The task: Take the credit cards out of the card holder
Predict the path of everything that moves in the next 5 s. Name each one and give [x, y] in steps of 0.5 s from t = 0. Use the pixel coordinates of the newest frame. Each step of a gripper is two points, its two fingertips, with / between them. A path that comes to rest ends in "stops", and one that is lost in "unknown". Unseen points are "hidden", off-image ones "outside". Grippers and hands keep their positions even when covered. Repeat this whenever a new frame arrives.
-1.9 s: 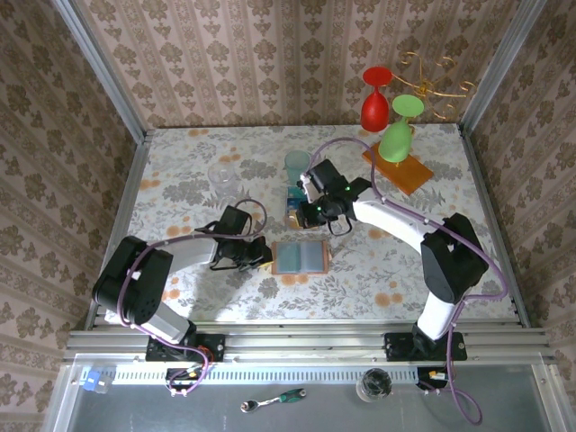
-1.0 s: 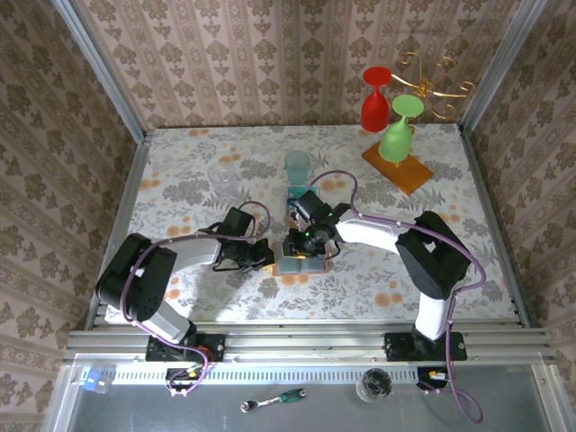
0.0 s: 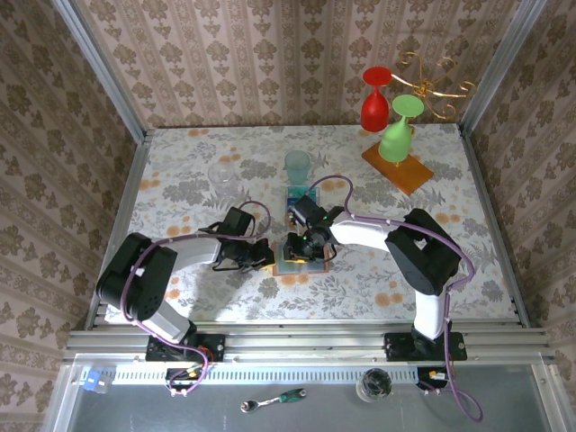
robot's left gripper: [274, 263]/[274, 262] [274, 262]/[274, 262] [272, 260]/[272, 260] [279, 253]/[283, 251] [283, 254]/[287, 252] [281, 255]/[287, 252] [285, 253]/[288, 252] [285, 253]/[289, 251] [296, 246]/[299, 244] [308, 248]/[313, 246] [316, 246]/[323, 244]
robot's right gripper: [287, 259]/[295, 259] [291, 258]/[297, 259] [292, 258]/[297, 259] [293, 257]/[298, 258] [293, 257]/[298, 258] [293, 257]/[298, 258] [293, 257]/[298, 258] [295, 250]/[299, 251] [305, 242]/[310, 243] [312, 237]/[317, 238] [318, 236]/[324, 238]

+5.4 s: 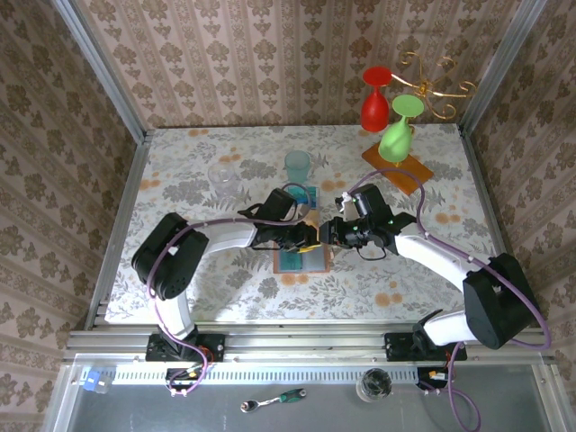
robot's left gripper: [314, 246]/[320, 243] [291, 248]/[297, 244] [284, 258]/[287, 256] [283, 258]/[286, 256] [283, 258]/[286, 256] [283, 257]/[287, 256] [283, 257]/[286, 256] [279, 256]/[281, 255] stops
robot's right gripper: [318, 237]/[324, 238] [306, 253]/[312, 254] [296, 252]/[302, 253] [298, 257]/[304, 258] [303, 257]/[309, 258] [308, 256]/[314, 258] [312, 255]/[318, 256] [309, 254]/[316, 255] [299, 250]/[306, 252] [292, 252]/[298, 253] [291, 253]/[297, 254]

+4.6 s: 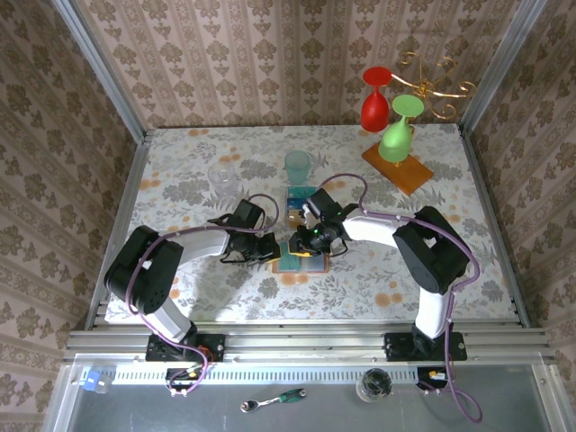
teal credit card: [290, 257] [291, 257] [292, 257] [292, 257] [292, 257] [292, 257] [292, 257] [292, 257] [294, 256] [299, 255] [306, 255]
robot's right gripper: [291, 252]/[297, 253] [292, 254]/[298, 255] [295, 253]/[301, 254] [295, 251]/[302, 252] [295, 252]/[302, 253] [296, 254]/[304, 255] [296, 255]/[304, 256] [297, 253]/[303, 255] [297, 252]/[301, 253] [305, 248]/[307, 249] [312, 251]/[315, 251]

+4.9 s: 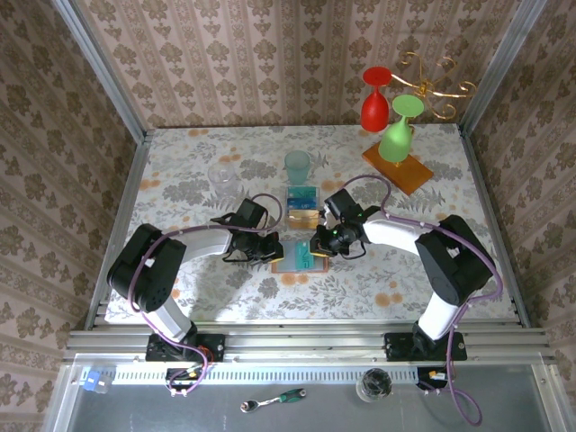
teal credit card: [305, 255] [307, 254] [308, 254] [308, 254] [310, 253] [311, 243] [313, 225] [308, 199] [304, 187] stops
robot's left gripper: [282, 257]/[282, 257] [282, 257]/[282, 257] [282, 257]/[283, 257] [282, 257]/[283, 257] [283, 257]/[283, 257] [281, 256]/[281, 256] [276, 251]/[276, 251] [270, 253]/[270, 253] [266, 252]/[267, 252] stops
robot's right gripper: [311, 251]/[314, 252] [309, 249]/[312, 249] [306, 250]/[310, 251] [306, 251]/[309, 252] [309, 251]/[310, 251] [311, 241]/[312, 241] [316, 223]/[316, 222] [312, 194]/[312, 193] [306, 182]/[306, 182] [307, 186]/[308, 182] [313, 190]/[316, 184]

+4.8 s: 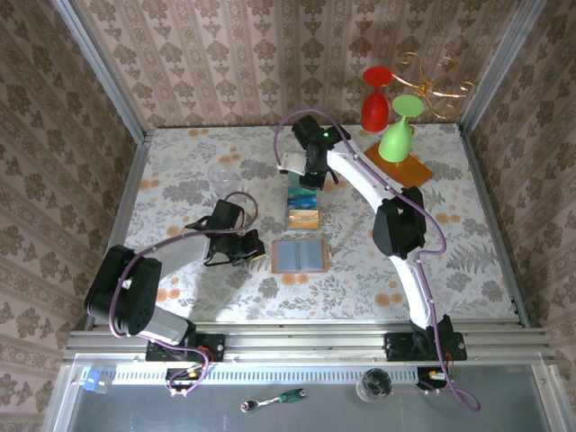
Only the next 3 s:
robot's left gripper: [264, 253]/[264, 253] [260, 252]/[265, 250] [224, 241]/[250, 231] [178, 221]/[209, 213] [166, 218]/[198, 215] [171, 210]/[202, 208] [175, 205]/[207, 205]
robot's right gripper: [309, 185]/[310, 181] [323, 204]/[331, 190] [345, 224]/[368, 203] [377, 214]/[408, 208] [384, 199]/[415, 199] stops

